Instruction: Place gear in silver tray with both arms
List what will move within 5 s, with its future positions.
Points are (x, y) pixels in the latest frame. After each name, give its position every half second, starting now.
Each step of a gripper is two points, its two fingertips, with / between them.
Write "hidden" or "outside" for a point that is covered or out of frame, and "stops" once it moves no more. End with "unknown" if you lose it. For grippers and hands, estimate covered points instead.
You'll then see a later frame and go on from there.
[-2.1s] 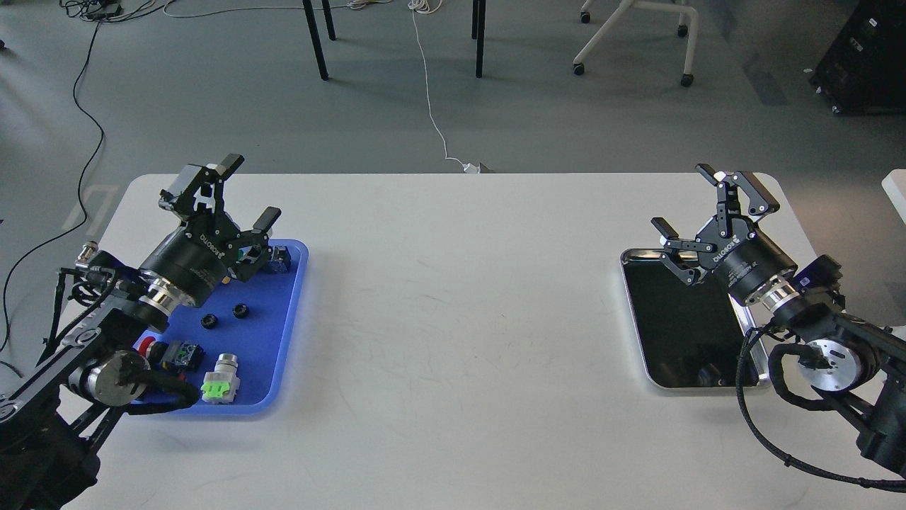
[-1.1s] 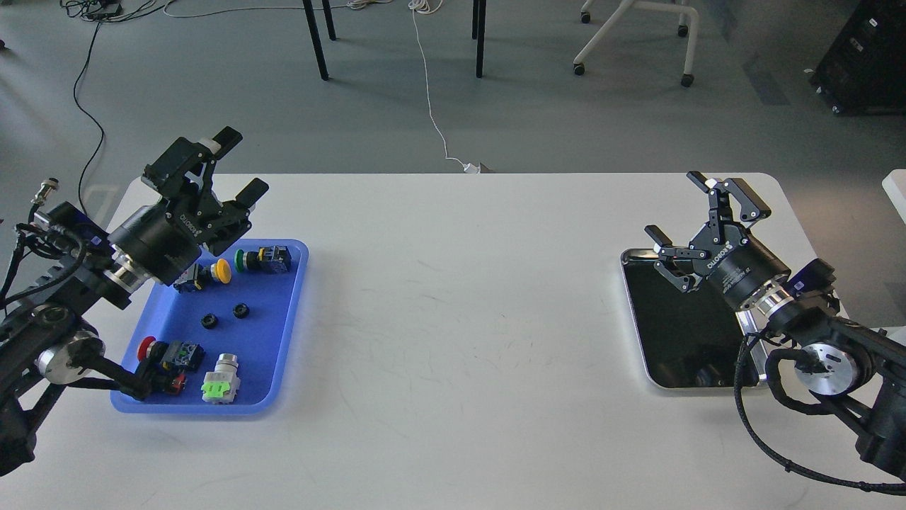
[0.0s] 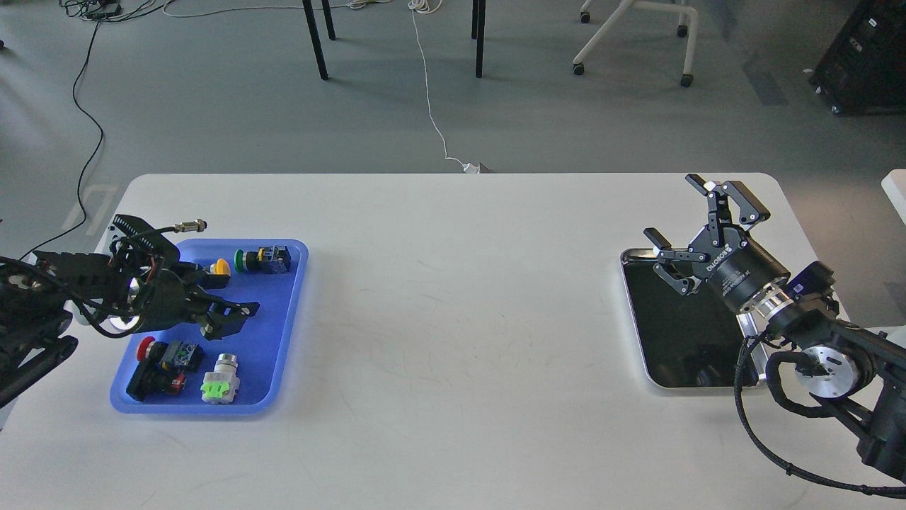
small black gear 1: hidden (241, 310) (241, 310) (241, 310) (246, 306) (299, 280) (419, 286) (457, 310) (481, 333) (491, 343) (491, 343)
robot's left gripper: (255, 306)/(228, 284) (252, 314)/(228, 295) (249, 318)/(227, 300) (249, 314)/(239, 306) (246, 310)/(240, 306) (299, 277)/(294, 271) (427, 283)/(423, 275) (488, 322)/(484, 314) (501, 343)/(497, 334) stops
robot's right gripper: (688, 178)/(649, 227) (689, 179)/(650, 228) (689, 179)/(650, 228) (689, 179)/(650, 228) (689, 178)/(650, 228) (691, 177)/(652, 226) (709, 172)/(667, 221) (734, 178)/(688, 225) (737, 180)/(692, 228) (737, 180)/(692, 228) (745, 179)/(699, 226)

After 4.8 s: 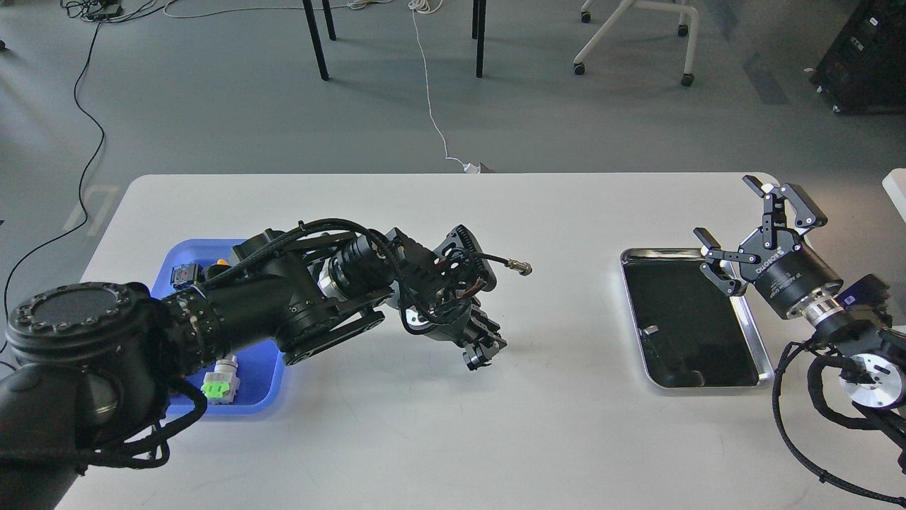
robot's left gripper: (502, 347)/(496, 332) (506, 358)/(488, 320) (517, 352)/(495, 304) (535, 347)/(509, 301) (581, 308)/(542, 283) (541, 164)/(515, 194) (363, 71)/(378, 126) (258, 92)/(286, 145) (227, 89)/(265, 142) stops
robot's right gripper: (745, 179)/(699, 226) (745, 178)/(699, 226) (745, 178)/(699, 226) (745, 179)/(698, 226) (742, 181)/(697, 229) (742, 181)/(697, 228) (737, 180)/(693, 228) (645, 172)/(635, 223) (534, 255)/(571, 263) (495, 341)/(527, 308) (483, 361)/(501, 325)

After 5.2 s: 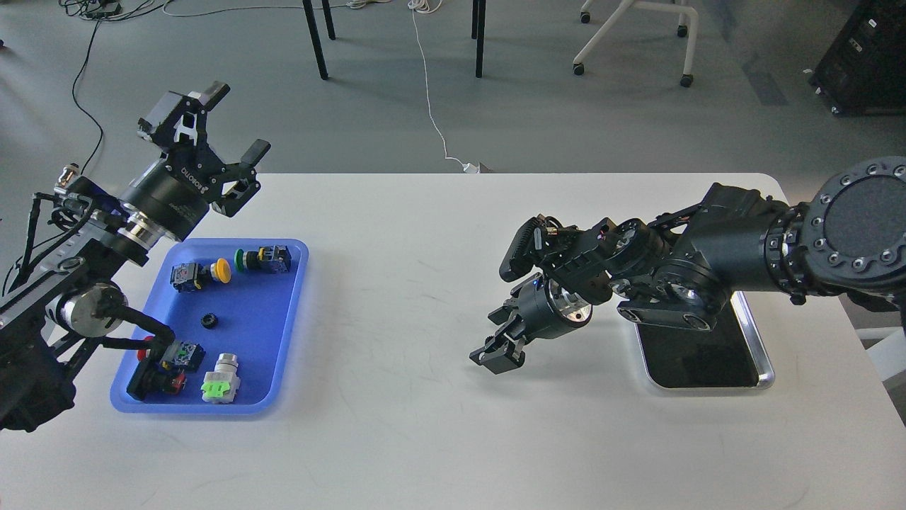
small black gear 1: (491, 343) (491, 343) (491, 343) (491, 343) (493, 341) (489, 332) (523, 300) (656, 281) (715, 315) (704, 319) (701, 315)
robot's right gripper: (479, 360)/(496, 323) (487, 356)/(504, 320) (485, 358)/(499, 331) (492, 354)/(501, 337) (498, 346)/(501, 339) (495, 343)/(498, 336) (500, 296)/(505, 289) (678, 286)/(684, 280) (712, 320)/(719, 314) (690, 325)/(721, 299) (634, 242)/(671, 243)

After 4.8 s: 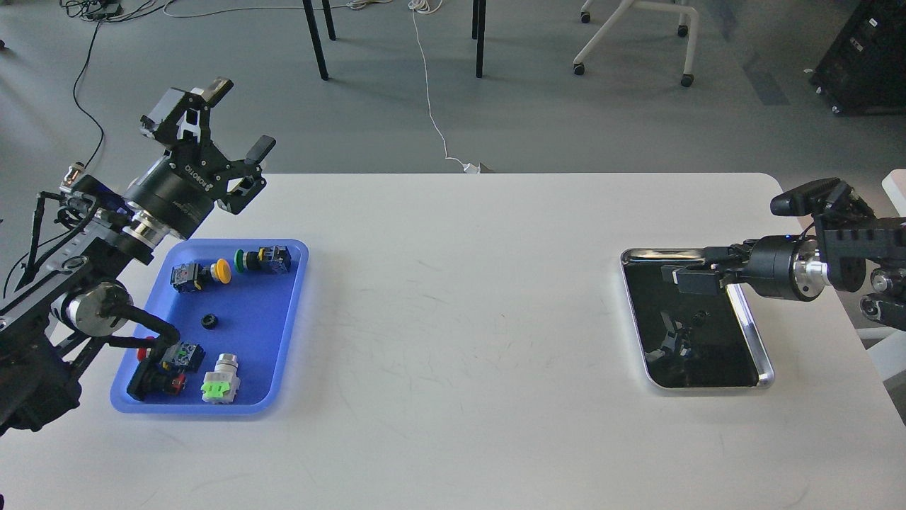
small black gear 2: (210, 322) (210, 322) (210, 322) hidden (210, 322) (210, 321) (213, 321) (215, 320) (284, 287) (421, 254) (480, 306)
robot's left gripper: (224, 84)/(267, 137) (269, 118)/(293, 168) (303, 273)/(266, 259) (240, 307)/(203, 275) (233, 324)/(197, 294) (228, 332)/(195, 308) (223, 323)/(214, 316) (222, 322)/(217, 318) (286, 280)/(281, 275) (443, 259)/(440, 251) (502, 313)/(499, 306)
robot's right gripper: (663, 273)/(703, 256) (624, 195)/(633, 234) (664, 173)/(637, 225) (651, 182)/(624, 233) (652, 184)/(625, 235) (652, 184)/(625, 235) (651, 184)/(624, 235) (652, 184)/(625, 235) (656, 183)/(629, 234) (681, 195)/(650, 244) (695, 202)/(661, 251)

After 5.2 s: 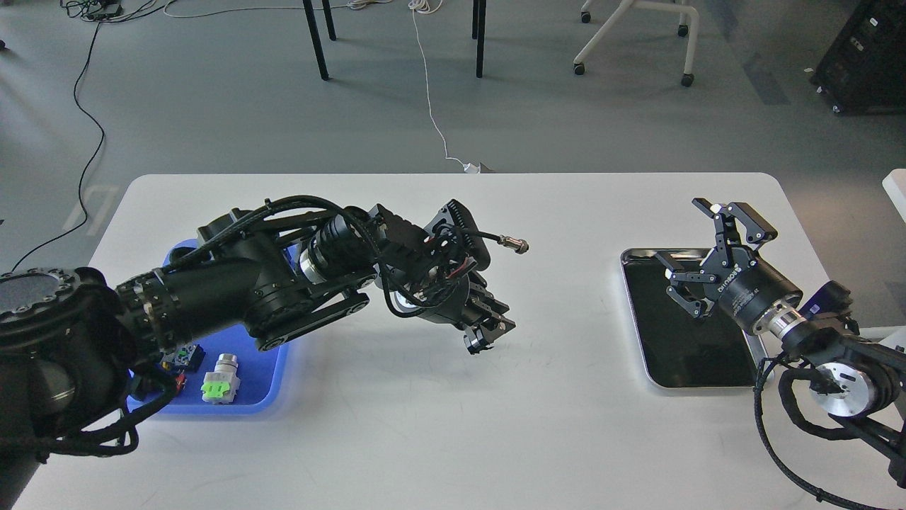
small black gear 2: (501, 324) (500, 339) (495, 349) stops
robot's left gripper: (510, 325)/(506, 317) (507, 338)/(503, 330) (507, 353)/(499, 337) (506, 348)/(482, 305) (467, 161)/(446, 188) (277, 128)/(300, 176) (238, 111)/(277, 163) (241, 112)/(280, 164) (233, 118)/(273, 169) stops
robot's right gripper: (695, 201)/(661, 250) (695, 201)/(661, 250) (695, 198)/(661, 247) (694, 196)/(659, 246) (692, 197)/(660, 247) (598, 241)/(608, 282) (514, 297)/(551, 275) (492, 346)/(516, 305) (503, 350)/(524, 313) (488, 355)/(510, 318) (486, 365)/(507, 327)

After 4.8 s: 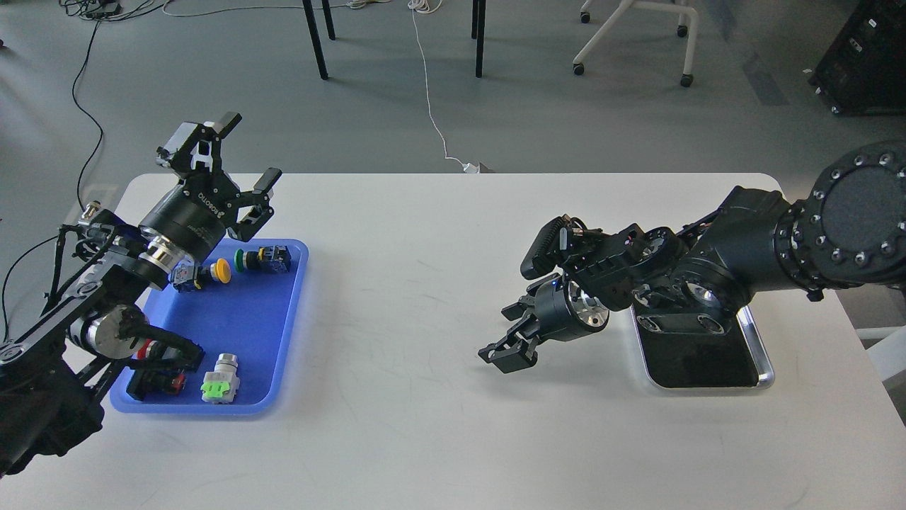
small black gear 2: (493, 350) (493, 350) (493, 350) (493, 350) (492, 348) (492, 347) (487, 326) (506, 269) (604, 253) (676, 284) (671, 317)
robot's right gripper: (486, 358)/(507, 320) (482, 376)/(501, 336) (484, 369)/(499, 333) (483, 368)/(497, 336) (484, 367)/(495, 344) (488, 364)/(493, 352) (481, 338)/(486, 326) (486, 283)/(491, 270) (601, 256)/(607, 243) (672, 292)/(681, 281) (660, 326)/(672, 311)

